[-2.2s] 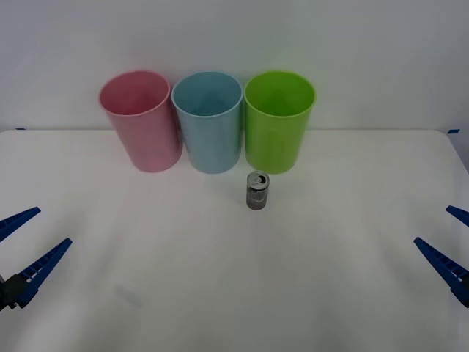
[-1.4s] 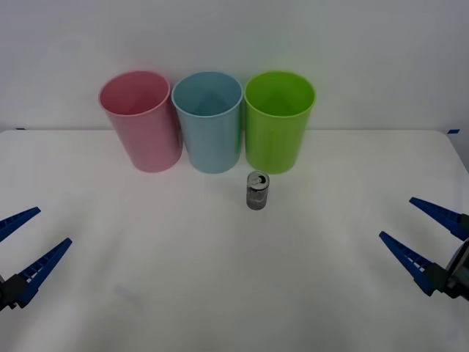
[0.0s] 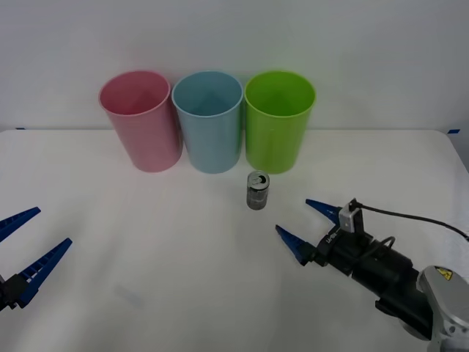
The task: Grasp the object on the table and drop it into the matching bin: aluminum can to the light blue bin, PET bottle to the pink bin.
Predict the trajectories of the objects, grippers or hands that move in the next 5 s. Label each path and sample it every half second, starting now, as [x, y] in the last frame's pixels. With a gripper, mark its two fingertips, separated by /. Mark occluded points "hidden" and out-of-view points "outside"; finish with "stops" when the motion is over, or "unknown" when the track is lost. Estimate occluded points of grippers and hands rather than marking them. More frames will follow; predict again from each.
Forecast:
black aluminum soda can: [257, 191] [257, 191] [257, 191] [256, 189] [255, 188] [254, 186] [252, 177] [251, 156] [254, 123] [241, 90] [222, 58]
robot's right gripper: [281, 226]/[308, 202] [260, 212]/[289, 191] [240, 199]/[270, 181] [232, 193]/[263, 175] [237, 188]/[256, 177] [245, 181]/[247, 180] [242, 173]/[244, 171] [239, 152]/[241, 151] [240, 117]/[243, 115] [232, 74]/[234, 73] [213, 46]/[216, 45]

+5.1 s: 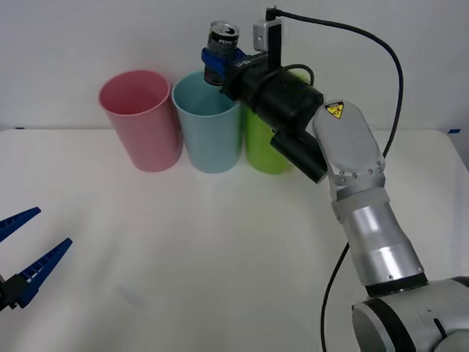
black aluminum soda can: [220, 54] [212, 57] [205, 59] [203, 60] hidden hidden hidden hidden hidden hidden hidden
robot's right gripper: [209, 44]/[212, 44] [202, 46]/[204, 46] [194, 53]/[196, 52] [188, 56]/[201, 51] [174, 61]/[213, 46] [171, 67]/[209, 50] [197, 96]/[233, 71] [235, 151]/[269, 121] [273, 193]/[304, 157] [311, 221]/[341, 182] [344, 244]/[375, 203]

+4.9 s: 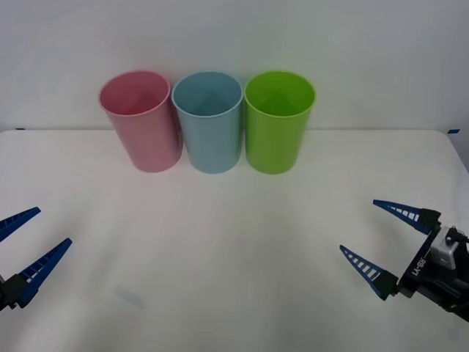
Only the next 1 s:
robot's right gripper: [340, 241]/[371, 201] [362, 267]/[394, 226] [369, 271]/[400, 234]

